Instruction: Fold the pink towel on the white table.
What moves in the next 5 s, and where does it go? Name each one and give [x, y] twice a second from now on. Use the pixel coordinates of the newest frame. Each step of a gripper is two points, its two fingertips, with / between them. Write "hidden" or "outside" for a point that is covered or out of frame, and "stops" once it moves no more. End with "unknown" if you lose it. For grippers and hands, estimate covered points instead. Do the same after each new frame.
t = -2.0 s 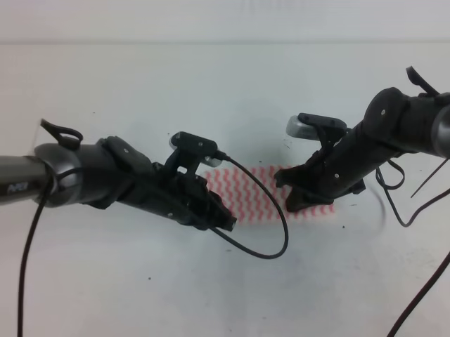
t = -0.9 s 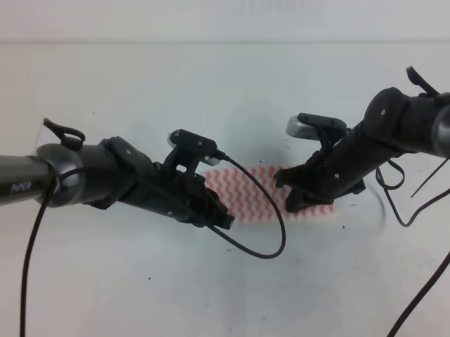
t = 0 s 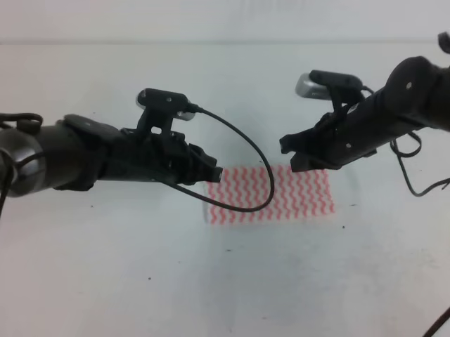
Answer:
pink zigzag towel: [269, 194] [269, 194] [269, 194] [270, 194] [272, 195] [273, 196] [273, 196] [273, 196] [274, 196] [273, 199] [256, 197]
robot's left gripper: [223, 174]/[223, 174] [236, 181]/[236, 181] [242, 187]/[243, 187] [237, 195]/[237, 195] [238, 199]/[239, 199] [238, 201]/[238, 201] [238, 202]/[238, 202] stops
robot's right gripper: [294, 172]/[294, 172] [319, 163]/[319, 163] [331, 158]/[336, 159] [317, 169]/[336, 176] [308, 170]/[333, 178] [310, 176]/[341, 184] [310, 186]/[341, 194] [309, 195]/[339, 204] [318, 205]/[328, 208] [314, 187]/[314, 188] [279, 174]/[279, 174]

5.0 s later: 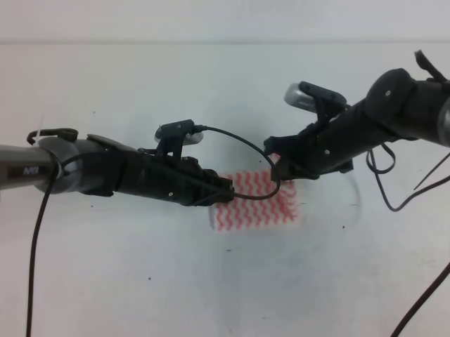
pink zigzag towel: [256, 197] [254, 198] [254, 198] [253, 197] [249, 197] [248, 199] [248, 201] [247, 201] [247, 201] [245, 201] [242, 200]
robot's left gripper: [241, 204]/[241, 204] [241, 192]/[241, 192] [232, 202]/[232, 202] [226, 209]/[226, 209] [225, 212]/[225, 212] [225, 212]/[225, 212] [225, 208]/[226, 209] [226, 183]/[226, 183] [234, 200]/[234, 200] [237, 208]/[237, 208] [237, 209]/[238, 209]
robot's right gripper: [279, 174]/[279, 174] [270, 172]/[270, 172] [270, 172]/[270, 172] [268, 172]/[268, 172] [254, 169]/[254, 169] [240, 176]/[240, 176] [239, 185]/[240, 185] [239, 185]/[240, 185] [239, 186]/[240, 186] [233, 183]/[234, 183] [226, 185]/[227, 185]

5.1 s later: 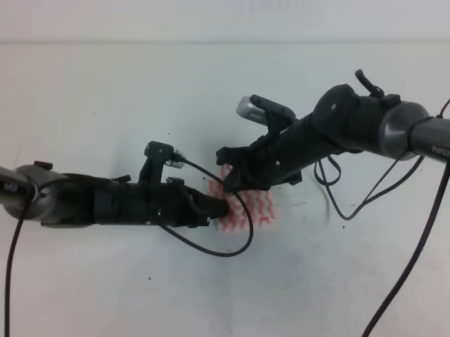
robot's left gripper: [238, 208]/[238, 209] [237, 205]/[237, 205] [230, 203]/[230, 203] [213, 189]/[213, 190] [207, 181]/[208, 181] [204, 174]/[205, 174] [212, 167]/[213, 167] [227, 172]/[227, 172] [229, 171]/[229, 171] [230, 174]/[230, 174] [233, 175]/[233, 175]
robot's right gripper: [226, 186]/[227, 186] [228, 186]/[228, 186] [229, 188]/[230, 188] [214, 187]/[230, 192] [220, 194]/[230, 196] [226, 212]/[227, 212] [236, 209]/[237, 209] [256, 204]/[256, 204] [272, 211]/[272, 211] [266, 207]/[266, 207] [264, 217]/[265, 217]

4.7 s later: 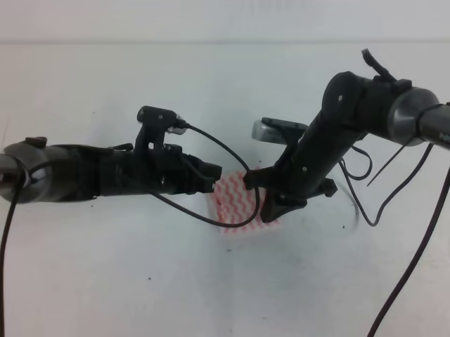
robot's left gripper: [229, 175]/[229, 175] [239, 179]/[240, 179] [243, 205]/[243, 205] [226, 203]/[227, 203] [220, 206]/[221, 206] [233, 205]/[233, 206] [235, 222]/[235, 222] [230, 222]/[231, 222] [229, 220]/[229, 220] [235, 198]/[236, 198] [250, 195]/[250, 195]
robot's right gripper: [264, 212]/[264, 212] [264, 217]/[264, 217] [264, 216]/[264, 216] [264, 216]/[264, 216] [264, 216]/[264, 216] [264, 215]/[264, 215] [263, 214]/[263, 214] [252, 178]/[252, 178] [251, 178]/[251, 178] [264, 155]/[264, 155] [276, 144]/[276, 144]

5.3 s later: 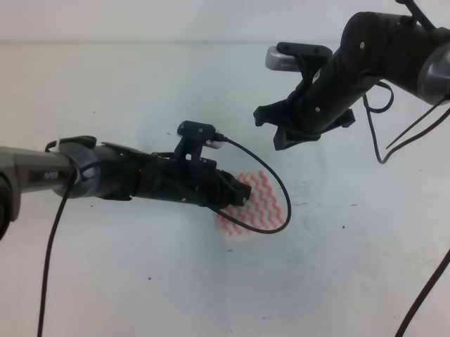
pink zigzag towel: [247, 205] [250, 210] [252, 220] stops
robot's left gripper: [256, 203]/[256, 204] [259, 216]/[259, 216] [263, 225]/[263, 225] [267, 191]/[267, 192] [232, 127]/[233, 127] [125, 140]/[126, 141] [30, 228]/[31, 229] outside outside outside outside
robot's right gripper: [276, 145]/[276, 145] [277, 146]/[277, 146] [277, 147]/[277, 147] [282, 136]/[282, 136] [323, 101]/[323, 101] [407, 132]/[407, 132] outside outside outside outside outside

